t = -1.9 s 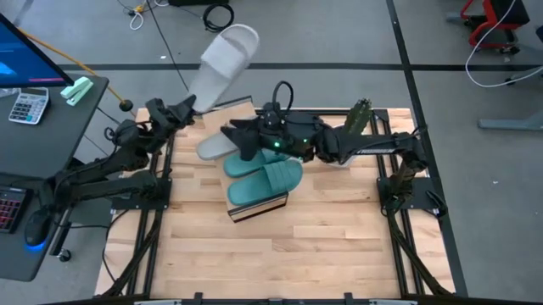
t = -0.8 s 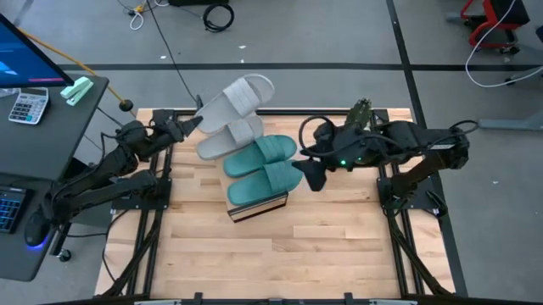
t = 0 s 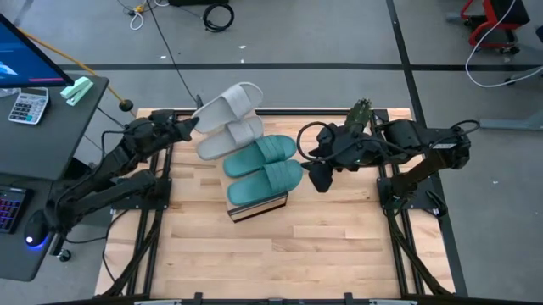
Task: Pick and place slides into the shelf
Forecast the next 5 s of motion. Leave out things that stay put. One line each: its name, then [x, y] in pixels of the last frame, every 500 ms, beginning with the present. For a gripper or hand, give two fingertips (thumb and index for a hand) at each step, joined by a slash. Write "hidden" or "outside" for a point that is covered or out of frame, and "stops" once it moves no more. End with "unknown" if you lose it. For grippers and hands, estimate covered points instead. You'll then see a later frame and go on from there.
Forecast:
white slide sandal: [227, 108] [227, 108] [236, 107] [234, 107] [232, 108] [233, 109] [233, 114] [235, 116] [237, 118] stops
white slide sandal: [231, 138] [231, 138] [232, 138] [232, 138] [232, 138] [232, 139] [232, 141] [234, 144] [235, 146] stops
teal slide sandal: [260, 156] [260, 156] [260, 156] [260, 156] [261, 157] [261, 158] [262, 159] [263, 161] [265, 163] stops
teal slide sandal: [265, 183] [265, 183] [266, 183] [266, 183] [266, 183] [266, 184] [267, 186] [268, 188] [269, 190] stops
wooden shelf with black frame: [243, 158] [243, 158] [243, 158] [243, 158] [244, 159] [244, 159] [245, 161] [246, 163] [248, 166] stops
robot's left gripper: [196, 117]/[197, 117] [196, 116]/[198, 117] [206, 115]/[207, 115] [205, 113]/[206, 113] [203, 116]/[204, 117] [205, 119]/[207, 119] [203, 122]/[204, 122] [207, 128]/[208, 127] [206, 125]/[207, 125] [207, 128]/[208, 127] [210, 130]/[211, 129]

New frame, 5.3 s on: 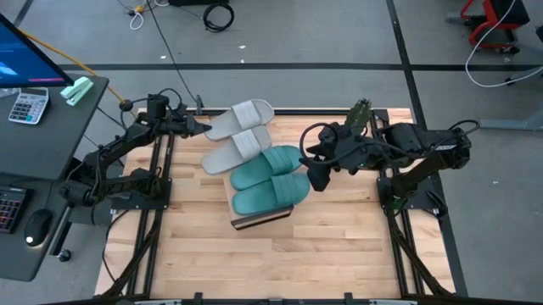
robot's left gripper: [211, 131]/[211, 130] [211, 131]/[211, 131] [211, 131]/[212, 129] [211, 130]/[212, 128] [210, 132]/[212, 130] [205, 124]/[208, 122] [193, 109]/[194, 107] [187, 143]/[191, 140] [187, 156]/[190, 150] [186, 159]/[191, 154] [192, 168]/[197, 165]
robot's right gripper: [300, 160]/[307, 151] [300, 159]/[307, 149] [299, 154]/[309, 143] [298, 148]/[309, 137] stops

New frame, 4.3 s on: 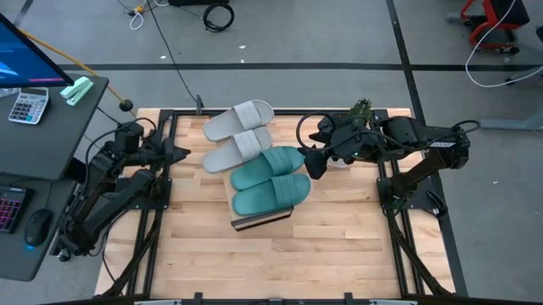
white slide sandal: [238, 150] [238, 150] [238, 150] [238, 150] [238, 150] [239, 148] [239, 148] [239, 146] [240, 144] [244, 143] [249, 144]
robot's left gripper: [185, 156]/[190, 151] [190, 167]/[195, 163] [198, 162]/[204, 158] [206, 165]/[214, 162] [210, 163]/[212, 162] [209, 160]/[211, 160] [209, 159]/[211, 159] [208, 155]/[210, 156] [209, 151]/[211, 152] [213, 150]/[214, 152] [213, 145]/[215, 146]
robot's right gripper: [299, 149]/[310, 137] [299, 149]/[310, 137] [298, 149]/[310, 138] [298, 149]/[310, 138] [298, 149]/[310, 138] [298, 149]/[310, 138] [298, 149]/[310, 138] [298, 149]/[310, 138] [297, 150]/[309, 138] [289, 158]/[301, 146] [289, 157]/[301, 145]

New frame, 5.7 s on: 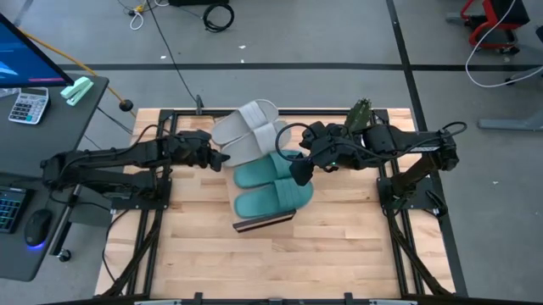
white slide sandal: [255, 144] [254, 146] [252, 146] [250, 148] [251, 155] stops
robot's left gripper: [227, 159]/[229, 160] [226, 166]/[227, 166] [223, 156]/[225, 156] [222, 161]/[223, 161] [223, 170]/[225, 170] [221, 173]/[227, 173] [215, 175]/[224, 175] [212, 167]/[219, 167] [211, 162]/[216, 161] [214, 151]/[215, 152] [215, 143]/[214, 143]
robot's right gripper: [288, 157]/[300, 145] [288, 157]/[300, 145] [288, 157]/[300, 145] [288, 157]/[300, 145] [288, 157]/[300, 145] [288, 157]/[300, 145] [288, 156]/[301, 143] [291, 136]/[304, 124] [307, 80]/[317, 76] [319, 66]/[328, 67] [308, 75]/[312, 78]

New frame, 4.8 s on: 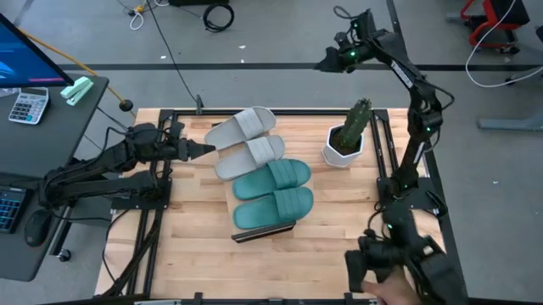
human hand: [362, 286]/[378, 266] [353, 274]/[366, 255] [343, 274]/[354, 255] [345, 287]/[356, 264] [338, 299]/[348, 283] outside outside outside outside outside outside
robot's left gripper: [214, 148]/[215, 148] [214, 138]/[211, 138] [213, 134]/[210, 133] [213, 133]/[210, 132] [213, 132]/[210, 131] [213, 134]/[210, 133] [214, 136]/[211, 135] stops
robot's right gripper: [314, 68]/[320, 71] [302, 80]/[303, 84] [297, 87]/[297, 91] [299, 69]/[297, 73] [281, 60]/[281, 56] [266, 87]/[272, 80] [259, 97]/[268, 88] [260, 102]/[269, 95] [262, 111]/[270, 103] [261, 115]/[266, 109] [265, 112]/[265, 111]

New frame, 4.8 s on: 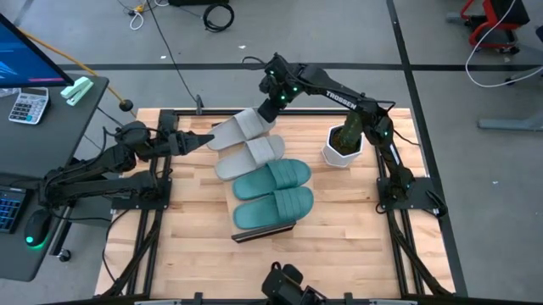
white slide sandal: [240, 129] [243, 128] [250, 129] [253, 130] [256, 132] [260, 133] [263, 135] stops
white slide sandal: [249, 158] [250, 158] [254, 157] [255, 158] [258, 160] [260, 161] [263, 162] stops
teal slide sandal: [271, 179] [271, 179] [274, 180] [276, 182] [277, 184] [279, 186] [281, 188] stops
teal slide sandal: [273, 208] [273, 208] [275, 209] [276, 212] [277, 214] [278, 217] [279, 219] stops
wooden shelf with black frame: [253, 181] [253, 181] [255, 181] [255, 183] [257, 184] [259, 185] [260, 186] stops
robot's right gripper: [264, 111]/[264, 111] [267, 111]/[268, 111] [279, 118]/[280, 118] [281, 117]/[282, 117] [288, 114]/[288, 113] [291, 120]/[291, 119] [292, 124]/[293, 123] [292, 126]/[292, 125] [293, 131]/[293, 131] [290, 131]/[290, 130] [289, 124]/[289, 124]

